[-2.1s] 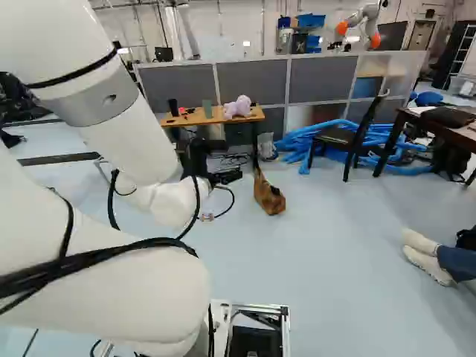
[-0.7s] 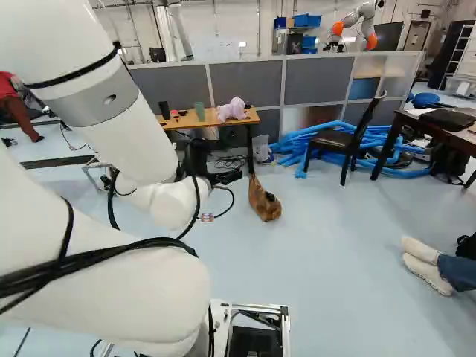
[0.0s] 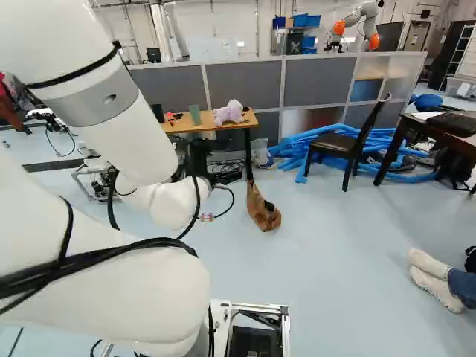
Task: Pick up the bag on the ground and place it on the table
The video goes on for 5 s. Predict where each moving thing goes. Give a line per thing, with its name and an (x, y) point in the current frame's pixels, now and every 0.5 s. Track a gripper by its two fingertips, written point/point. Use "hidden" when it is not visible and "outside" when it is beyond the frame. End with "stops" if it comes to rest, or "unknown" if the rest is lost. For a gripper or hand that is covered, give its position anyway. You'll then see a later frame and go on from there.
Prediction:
brown paper bag: (263, 208) (260, 215) (257, 222) (252, 232) (247, 242) (244, 250) stops
black two-finger gripper: (181, 145)/(224, 144) (181, 145)/(224, 144) (181, 145)/(224, 144) (181, 145)/(224, 144) (181, 145)/(224, 144) (181, 145)/(224, 144) (184, 152)/(226, 152) (193, 170)/(232, 171) (201, 188)/(239, 190) (206, 198)/(242, 200) (210, 205)/(243, 205)

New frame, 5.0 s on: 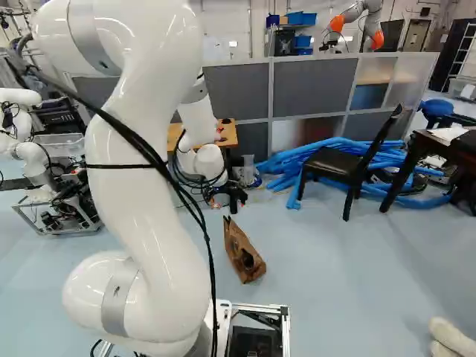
black two-finger gripper: (210, 205)/(243, 205) (213, 208)/(244, 209) (215, 213)/(245, 213) (216, 218)/(245, 216) (217, 224)/(245, 218) (218, 228)/(245, 220) (219, 233)/(244, 222) (220, 238)/(244, 226) (221, 243)/(245, 230) (222, 248)/(245, 234) (223, 252)/(246, 239)

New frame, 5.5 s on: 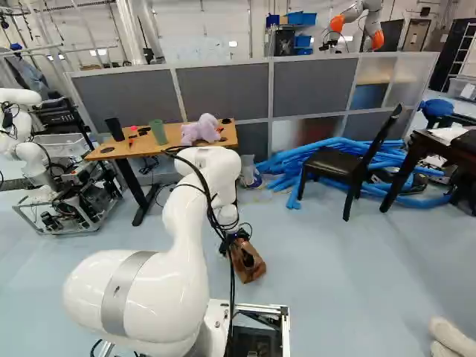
brown paper bag: (243, 252) (242, 255) (240, 257) (237, 257) (235, 256) (234, 252) (234, 248) (233, 244) (233, 239) (232, 233) (233, 227)
black two-finger gripper: (225, 257)/(247, 243) (230, 252)/(241, 246) (233, 249)/(237, 246) (232, 245)/(236, 243) (230, 242)/(235, 240) (230, 238)/(234, 237) (230, 235)/(234, 233) (229, 230)/(233, 229) (228, 225)/(232, 224) (227, 221)/(231, 219) (228, 215)/(232, 214)

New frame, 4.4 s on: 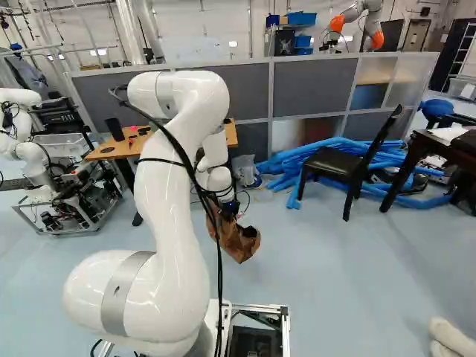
brown paper bag: (232, 234) (233, 228) (233, 223) (234, 217) (232, 213) (231, 208) (230, 203) (228, 198) (227, 190) (226, 182) (226, 176)
black two-finger gripper: (227, 222)/(231, 220) (227, 216)/(232, 215) (228, 210)/(233, 209) (228, 205)/(232, 203) (227, 200)/(231, 198) (226, 195)/(230, 193) (224, 189)/(228, 187) (223, 183)/(227, 182) (222, 175)/(227, 174) (221, 167)/(226, 166) (220, 160)/(224, 159)

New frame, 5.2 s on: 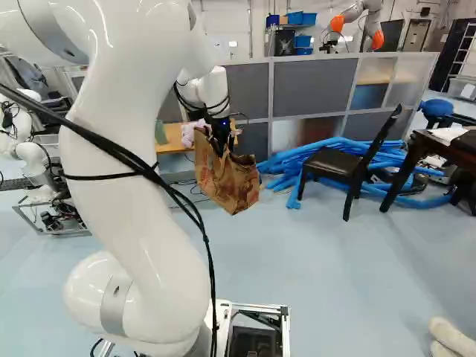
brown paper bag: (225, 173) (224, 168) (223, 162) (221, 155) (220, 148) (218, 140) (216, 134) (214, 126) (213, 113) (212, 107) (212, 102)
black two-finger gripper: (219, 158)/(224, 156) (217, 151)/(222, 150) (215, 143)/(219, 142) (212, 134)/(217, 133) (209, 125)/(214, 124) (206, 115)/(211, 113) (203, 106)/(208, 104) (201, 97)/(206, 95) (200, 86)/(205, 83) (200, 80)/(205, 78) (200, 75)/(205, 73)

